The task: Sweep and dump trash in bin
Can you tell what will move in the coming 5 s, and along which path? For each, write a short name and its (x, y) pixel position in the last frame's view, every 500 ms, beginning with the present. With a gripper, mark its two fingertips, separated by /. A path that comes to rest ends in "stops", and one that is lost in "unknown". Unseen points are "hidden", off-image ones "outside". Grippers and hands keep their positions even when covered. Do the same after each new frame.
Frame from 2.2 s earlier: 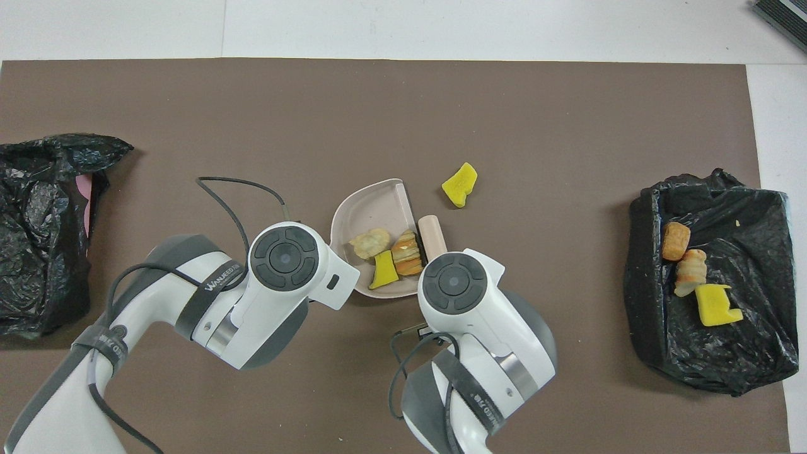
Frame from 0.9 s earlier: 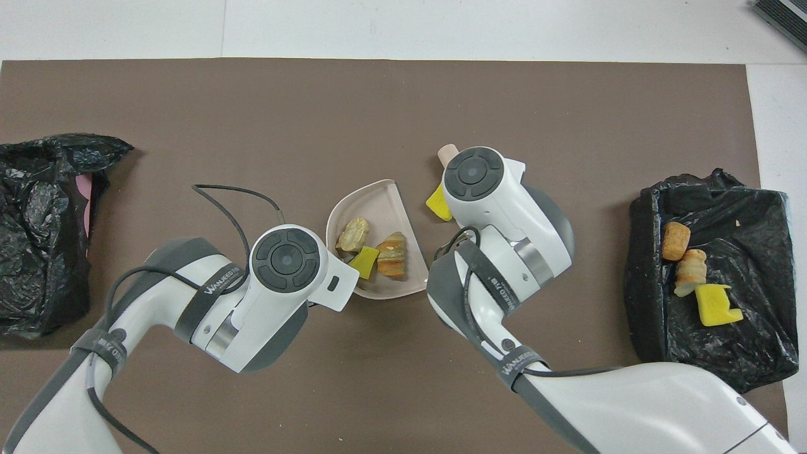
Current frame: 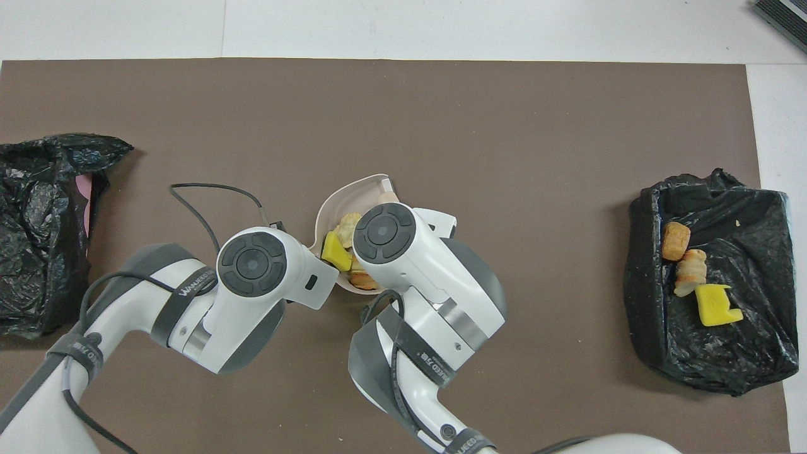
beige dustpan: (353, 237) (333, 220) (298, 192) (245, 165) (139, 162) (39, 178) (0, 191) hidden hidden hidden hidden
beige hand brush: hidden (425, 243) (416, 271) (401, 314) (383, 356) (375, 380) (375, 389) stops
notched yellow sponge piece: hidden (363, 227) (336, 205) (284, 179) (180, 176) (66, 193) (9, 207) (5, 227) (10, 243) stops
yellow sponge wedge: (335, 251) (312, 234) (274, 208) (218, 183) (109, 181) hidden hidden hidden hidden hidden hidden
pale bread piece: (349, 228) (328, 211) (292, 184) (238, 159) (136, 154) hidden hidden hidden hidden (32, 177) (32, 177)
striped croissant piece: (362, 269) (342, 250) (306, 225) (254, 202) (151, 201) (43, 224) hidden hidden hidden (11, 274) (11, 274)
robot's left gripper: (294, 267)/(290, 252) (276, 252)/(272, 237) (230, 221)/(225, 206) (152, 195)/(148, 178) (46, 196)/(43, 178) outside outside outside outside outside outside
robot's right gripper: (445, 294)/(433, 301) (460, 283)/(447, 288) (443, 318)/(429, 322) (418, 371)/(402, 373) (384, 423)/(369, 423) (385, 441)/(370, 442) (388, 448)/(375, 449) (395, 444)/(369, 446) (400, 405)/(352, 404) (474, 368)/(418, 370) (581, 291)/(518, 294)

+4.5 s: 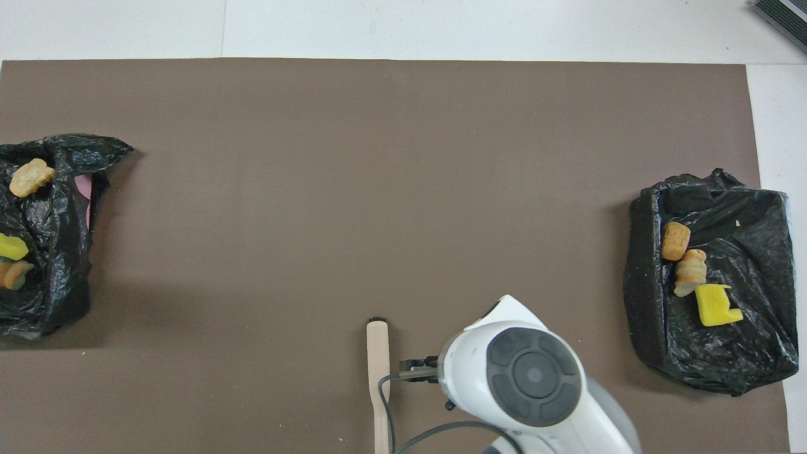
beige dustpan: hidden hidden (35, 158) (64, 163) (146, 170) (255, 173) (291, 180) (367, 193) (376, 195) stops
robot's left gripper: outside outside outside (2, 235)/outside (141, 243)/(119, 242) (259, 245)/(239, 244) (348, 256)/(331, 256) (381, 251)/(365, 251) (398, 241)/(365, 243) (361, 195)/(313, 204) (273, 161)/(224, 167)
robot's right gripper: (471, 370)/(415, 371) (578, 293)/(515, 296) (653, 228)/(581, 231) (693, 208)/(621, 204) (705, 220)/(636, 212) (709, 220)/(640, 212) (710, 220)/(640, 212) (710, 220)/(640, 212) (710, 220)/(640, 212) (710, 220)/(640, 212) (720, 220)/(651, 210)

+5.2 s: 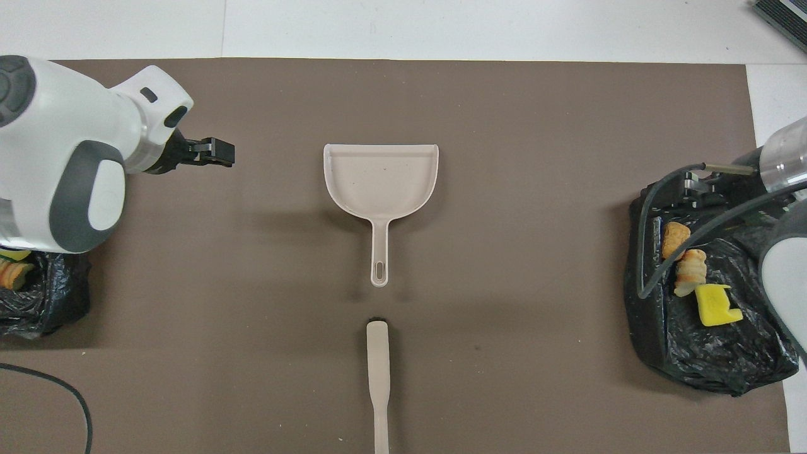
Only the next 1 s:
robot's left gripper: (226, 158)/(174, 160) (153, 167)/(95, 166) (112, 187)/(46, 185)

